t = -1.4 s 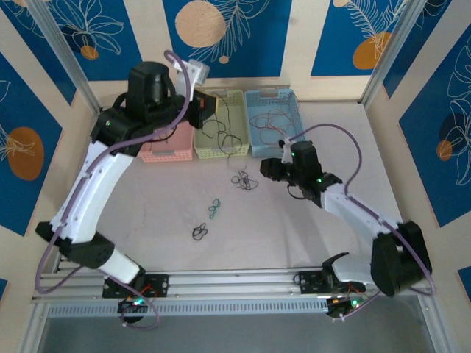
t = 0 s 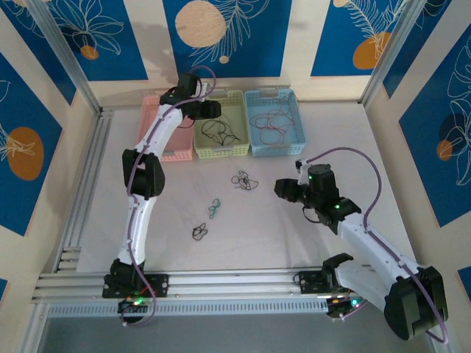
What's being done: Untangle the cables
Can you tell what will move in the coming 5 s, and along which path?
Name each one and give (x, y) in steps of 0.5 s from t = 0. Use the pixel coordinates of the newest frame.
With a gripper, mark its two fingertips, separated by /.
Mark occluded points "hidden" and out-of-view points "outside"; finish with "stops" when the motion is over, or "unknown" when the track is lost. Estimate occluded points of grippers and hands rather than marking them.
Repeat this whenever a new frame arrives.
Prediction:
thin knotted black cable: (244, 181) (243, 181) (243, 180) (242, 181) (242, 184) (242, 188) (242, 193) (240, 201) (239, 209) (237, 214) (238, 210)
robot's left gripper: (207, 114)/(220, 112) (198, 105)/(215, 105) (183, 169)/(199, 175) (182, 179)/(196, 184) (197, 193)/(210, 197) (227, 203)/(239, 211) (232, 208)/(247, 215) (246, 204)/(247, 205) (236, 199)/(236, 199) (231, 198)/(231, 198) (230, 198)/(231, 199)
robot's right gripper: (276, 183)/(286, 184) (256, 179)/(265, 179) (247, 181)/(256, 180) (246, 184)/(247, 184) (250, 183)/(250, 183) (248, 186)/(249, 186) (246, 187)/(246, 188) (246, 187)/(246, 188) (256, 185)/(266, 186) (237, 205)/(242, 191) (232, 219)/(234, 200)

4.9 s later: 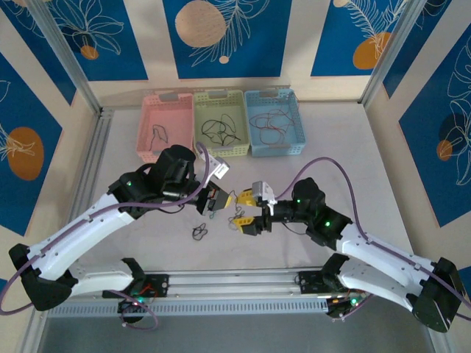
thin knotted black cable: (237, 213) (245, 198) (252, 183) (260, 168) (254, 182) (248, 196) (243, 210) (244, 207) (245, 204) (250, 194) (251, 190)
robot's left gripper: (230, 198)/(231, 199) (230, 199)/(231, 200) (225, 181)/(225, 181) (202, 195)/(203, 196) (212, 200)/(216, 205) (217, 198)/(227, 208) (219, 200)/(227, 211) (220, 199)/(230, 213) (231, 198)/(239, 214) (238, 201)/(246, 217) (241, 201)/(249, 215)
robot's right gripper: (234, 220)/(236, 201) (224, 189)/(225, 185) (232, 160)/(232, 160) (258, 149)/(259, 149) (248, 159)/(248, 158) (238, 185)/(238, 184) (240, 191)/(240, 190) (241, 193)/(241, 192) (242, 185)/(242, 185) (245, 173)/(245, 173) (247, 167)/(247, 167)

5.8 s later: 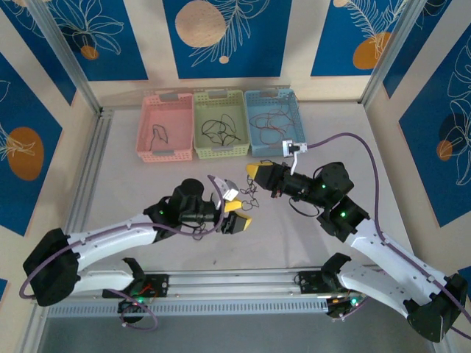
thin knotted black cable: (250, 190) (249, 188) (249, 186) (252, 185) (259, 182) (280, 192) (303, 190) (241, 132) (232, 125) (222, 131) (221, 132)
robot's left gripper: (243, 206)/(251, 220) (249, 200)/(255, 211) (250, 197)/(254, 205) (243, 201)/(244, 201) (202, 200)/(202, 200) (185, 198)/(186, 198) (195, 198)/(195, 198) (188, 197)/(201, 204) (177, 202)/(197, 209) (180, 210)/(200, 215) (180, 215)/(200, 219)
robot's right gripper: (247, 167)/(247, 167) (247, 166)/(247, 166) (247, 166)/(247, 166) (255, 165)/(255, 165) (308, 155)/(309, 155) (325, 163)/(325, 163) (307, 154)/(307, 155) (264, 80)/(264, 80) (227, 63)/(227, 63) (218, 102)/(230, 104) (230, 160)/(239, 159)

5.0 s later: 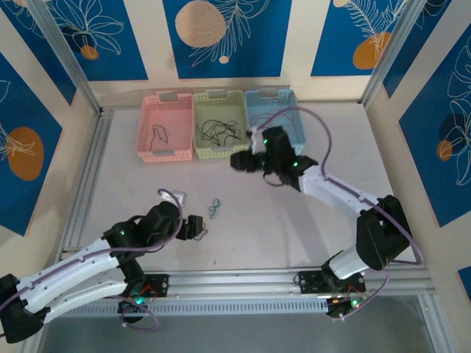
green cable: (214, 208) (214, 208) (214, 208) (216, 202) (228, 177) (233, 185) (238, 192) (239, 192) (240, 191) (239, 191) (230, 188)
robot's left gripper: (180, 215)/(200, 219) (173, 218)/(193, 220) (173, 219)/(193, 220) (174, 218)/(194, 220) (195, 213)/(212, 220) (223, 205)/(233, 216) (220, 192)/(231, 204) (233, 197)/(240, 205) (241, 202)/(241, 203) (233, 200)/(233, 201) (214, 195)/(215, 195)
robot's right gripper: (231, 159)/(239, 158) (214, 197)/(221, 197) (213, 202)/(220, 202) (216, 201)/(216, 201) (239, 167)/(239, 167) (246, 169)/(247, 169) (242, 185)/(242, 185) (242, 189)/(242, 189) (243, 186)/(243, 186) (256, 185)/(256, 185) (262, 187)/(262, 187)

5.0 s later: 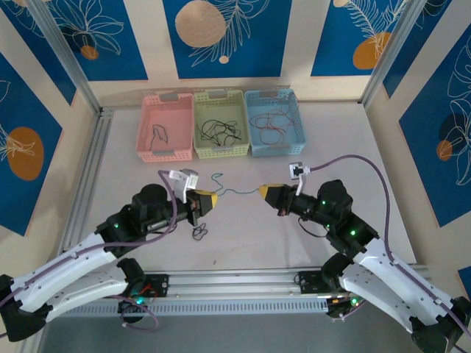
green cable: (230, 188) (182, 140) (177, 118) (177, 133) stops
short black cable: (199, 232) (199, 232) (199, 232) (199, 232) (199, 232) (200, 230) (201, 226) (204, 218) (213, 193) (214, 193) (219, 192)
robot's left gripper: (214, 195)/(215, 195) (181, 148)/(182, 148) (169, 124)/(171, 123) (155, 140)/(171, 133) (158, 193)/(173, 188) (158, 195)/(173, 190) (159, 198)/(174, 193) (174, 196)/(185, 193) (204, 204)/(210, 207) (211, 202)/(214, 203) (211, 200)/(211, 200)
robot's right gripper: (262, 187)/(262, 187) (278, 178)/(288, 178) (279, 187)/(289, 188) (261, 197)/(271, 197) (209, 217)/(218, 216) (204, 223)/(210, 223) (201, 227)/(204, 227) (207, 202)/(208, 202) (218, 184)/(218, 184) (218, 184)/(219, 184) (228, 181)/(228, 181)

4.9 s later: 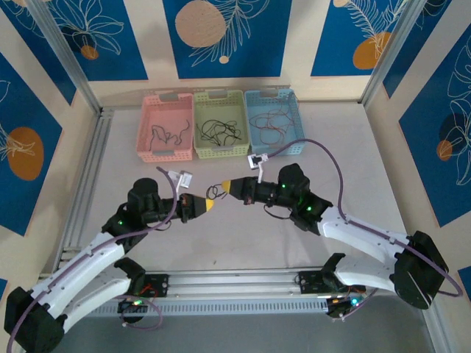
short black cable: (216, 192) (234, 194) (239, 195) (229, 193) (226, 193) (222, 176) (219, 148) (217, 131) stops
robot's left gripper: (213, 202)/(213, 202) (198, 196)/(199, 196) (220, 199)/(226, 201) (226, 195)/(226, 195) (208, 193)/(208, 193) (189, 191)/(204, 192) (170, 203)/(190, 202) (156, 198)/(182, 197) (131, 188)/(160, 186) (137, 176)/(163, 177) (137, 166)/(163, 167)
robot's right gripper: (224, 184)/(224, 183) (262, 181)/(262, 182) (240, 189)/(240, 189) (235, 185)/(235, 185) (254, 185)/(254, 185) (251, 156)/(252, 156) (234, 109)/(236, 111) (245, 114)/(257, 120) (301, 176)/(317, 176) (310, 169)/(323, 171) (302, 164)/(326, 166)

